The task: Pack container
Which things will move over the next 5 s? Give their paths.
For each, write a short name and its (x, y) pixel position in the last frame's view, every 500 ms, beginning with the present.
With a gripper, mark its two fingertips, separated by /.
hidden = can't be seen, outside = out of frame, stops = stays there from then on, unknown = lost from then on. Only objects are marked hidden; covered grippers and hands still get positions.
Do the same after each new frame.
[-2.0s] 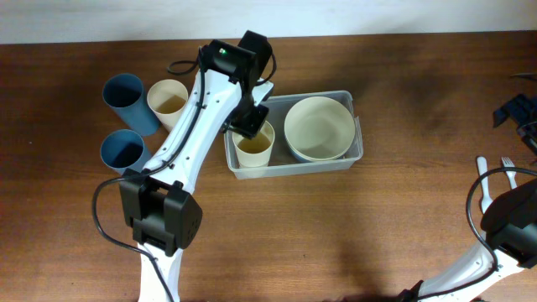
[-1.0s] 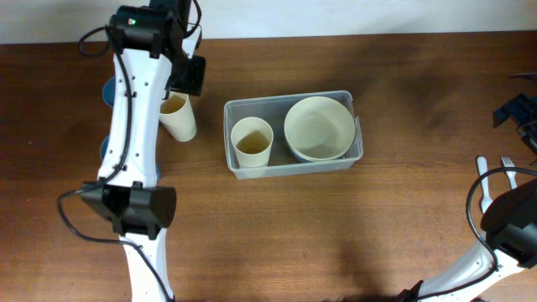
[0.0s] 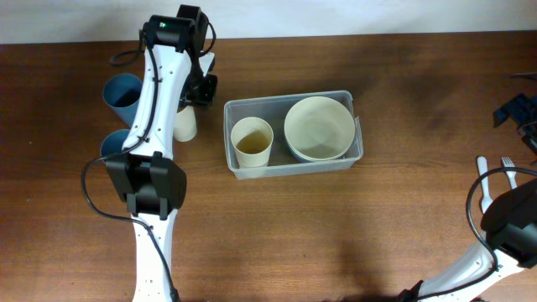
cream cup: (174, 110) (173, 81) (178, 54) (205, 59) (226, 133) (233, 129) (247, 132) (251, 136) stops
robot's left gripper: (191, 106)/(205, 108) (199, 100)/(199, 100) (193, 53)/(194, 53) (199, 86)/(200, 86) (230, 138)/(231, 139) (238, 126)/(238, 126) (237, 123)/(246, 127) (211, 106)/(236, 114) (122, 121)/(157, 118) (115, 156)/(147, 150) (133, 160)/(162, 156)

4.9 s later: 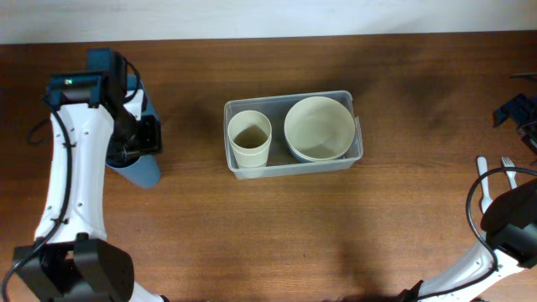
blue cup: (131, 159) (133, 159) (149, 117) (166, 75) (202, 76) (219, 95) (222, 102) (253, 109) (268, 111) stops
robot's left gripper: (131, 157)/(160, 153) (140, 164)/(162, 161) (156, 161)/(156, 161) (168, 75)/(168, 75) (215, 78)/(215, 78) (232, 92)/(232, 92) (233, 101)/(234, 102) (233, 95)/(239, 97) (195, 75)/(211, 79) (82, 98)/(100, 91) (108, 100)/(122, 93)

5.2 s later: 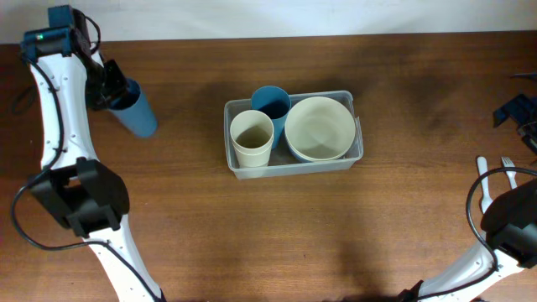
blue cup: (129, 107) (130, 107) (130, 107) (131, 108) (131, 108) (131, 108) (134, 111) (138, 116) (130, 69) (247, 55) (262, 82)
robot's left gripper: (114, 104)/(125, 98) (122, 104)/(122, 104) (123, 105)/(123, 105) (113, 105)/(128, 96) (93, 79)/(105, 72) (96, 102)/(108, 95) (105, 115)/(117, 108) (115, 115)/(115, 115) (106, 74)/(107, 74) (207, 51)/(207, 51) (233, 77)/(233, 77)

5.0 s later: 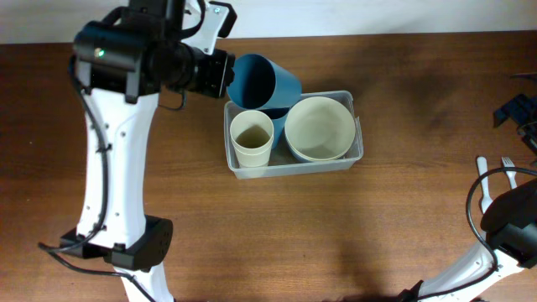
blue cup: (263, 82) (260, 85) (260, 93) (262, 103) (268, 104) (268, 105) (268, 105) (268, 105) (266, 105) (261, 104) (260, 105)
robot's left gripper: (232, 77)/(233, 77) (230, 77)/(231, 77) (223, 79)/(229, 81) (208, 68)/(233, 75) (81, 59)/(136, 55) (65, 62)/(120, 57) (49, 63)/(106, 57) (35, 64)/(93, 57) (17, 77)/(74, 68) (11, 79)/(68, 69) (11, 81)/(68, 71)
robot's right gripper: (498, 127)/(529, 160) (498, 127)/(529, 160) (498, 127)/(529, 160) (498, 127)/(529, 160) (498, 127)/(528, 161) (498, 110)/(525, 145) (481, 105)/(481, 105) (335, 91)/(335, 91) (298, 103)/(298, 103) (278, 113)/(278, 113) (286, 103)/(286, 103)

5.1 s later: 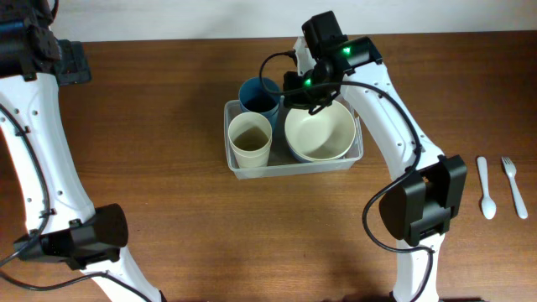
robot's right gripper: (284, 103)/(284, 103) (277, 104)/(277, 104) (288, 102)/(291, 102) (415, 91)/(452, 109) (449, 166)/(495, 178) (483, 183)/(525, 196) (471, 179)/(509, 182) (462, 184)/(497, 187) (481, 187)/(482, 187) (484, 172)/(484, 172) (471, 147)/(495, 150)

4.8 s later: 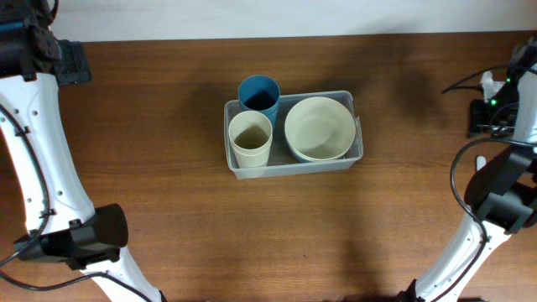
white plastic spoon: (481, 187) (481, 187) (481, 187) (481, 187) (480, 186) (478, 186) (465, 180) (465, 180) (465, 179) (452, 159) (426, 115)
robot's right gripper: (470, 136)/(491, 138) (479, 169)/(503, 176) (465, 181)/(488, 187) (473, 179)/(482, 182) (475, 180)/(486, 182) (477, 183)/(477, 183) (463, 121)/(471, 122) (457, 173)/(472, 178) (453, 178)/(466, 183) (459, 180)/(460, 180) (430, 115)/(430, 115)

